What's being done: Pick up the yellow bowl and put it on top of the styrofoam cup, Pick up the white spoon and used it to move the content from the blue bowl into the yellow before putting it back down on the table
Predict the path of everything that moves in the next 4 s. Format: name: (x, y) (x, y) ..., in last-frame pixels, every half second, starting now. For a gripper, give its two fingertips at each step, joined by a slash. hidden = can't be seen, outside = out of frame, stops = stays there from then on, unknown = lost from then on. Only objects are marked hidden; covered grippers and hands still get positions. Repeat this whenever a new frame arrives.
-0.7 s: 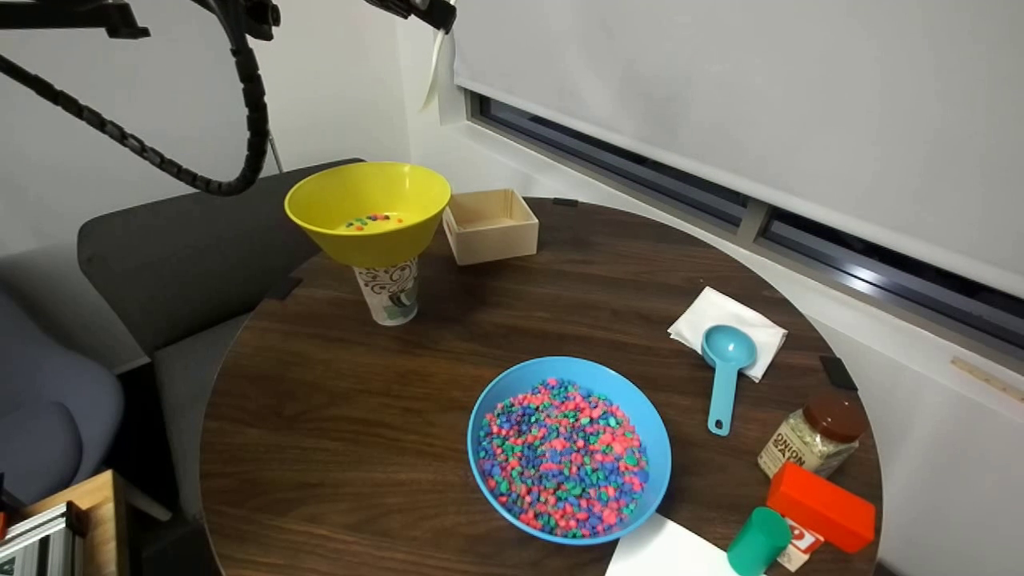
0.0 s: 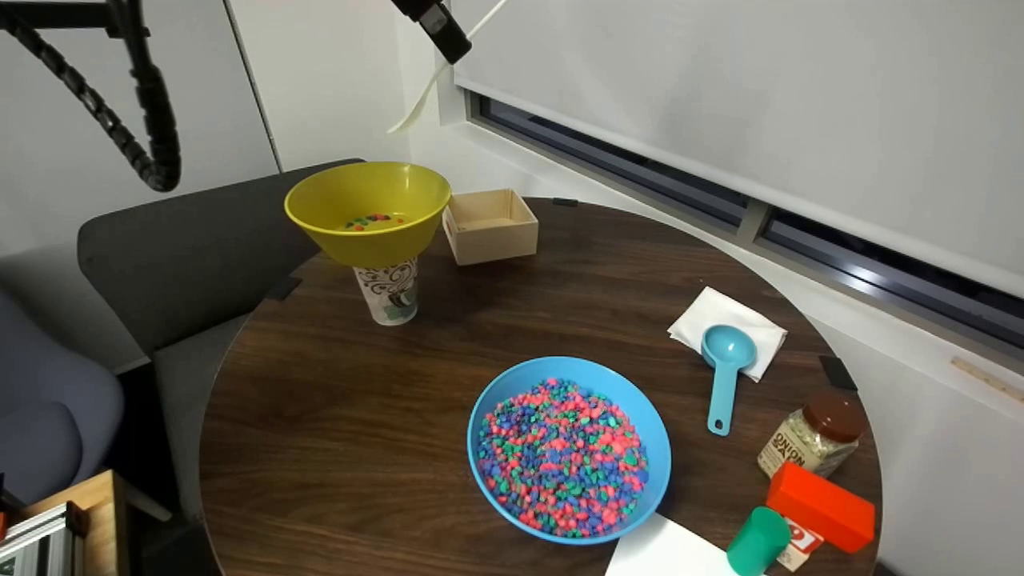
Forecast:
white plastic spoon: (440, 74) (391, 161) (342, 249) (302, 336) (291, 407) (302, 438) (312, 466) stops
gripper: (463, 54)/(464, 53) (419, 135)/(422, 129) (361, 251)/(367, 242) (320, 350)/(329, 340) (312, 425)/(320, 414) (321, 462)/(329, 450) (319, 481)/(340, 450) (292, 469)/(348, 387) (181, 395)/(285, 301)

